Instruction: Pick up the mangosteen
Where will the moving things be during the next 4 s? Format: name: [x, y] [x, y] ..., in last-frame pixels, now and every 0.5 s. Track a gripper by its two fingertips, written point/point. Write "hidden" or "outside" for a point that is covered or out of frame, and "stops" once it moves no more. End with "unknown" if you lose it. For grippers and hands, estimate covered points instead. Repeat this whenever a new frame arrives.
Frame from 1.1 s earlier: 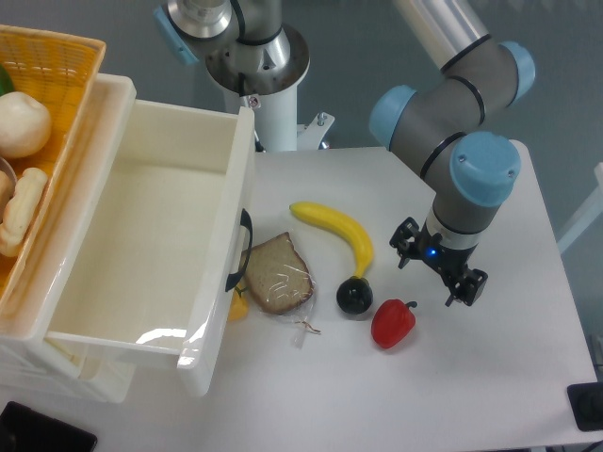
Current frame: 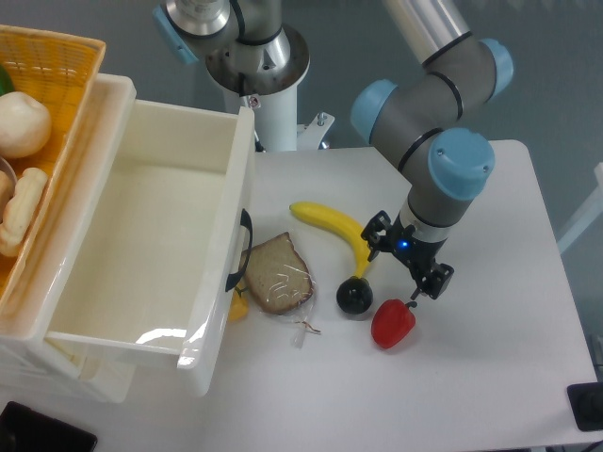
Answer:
dark round mangosteen: [354, 297] [354, 297] [354, 297] [354, 297] [354, 297] [355, 297] [358, 296] [374, 288] [400, 275]
gripper: [412, 295]/[372, 260] [399, 297]/[364, 258] [373, 311]/[346, 270] [369, 313]/[343, 272] [365, 316]/[341, 276] [368, 314]/[345, 275] [363, 309]/[347, 283] [382, 308]/[365, 285] [408, 288]/[394, 274]

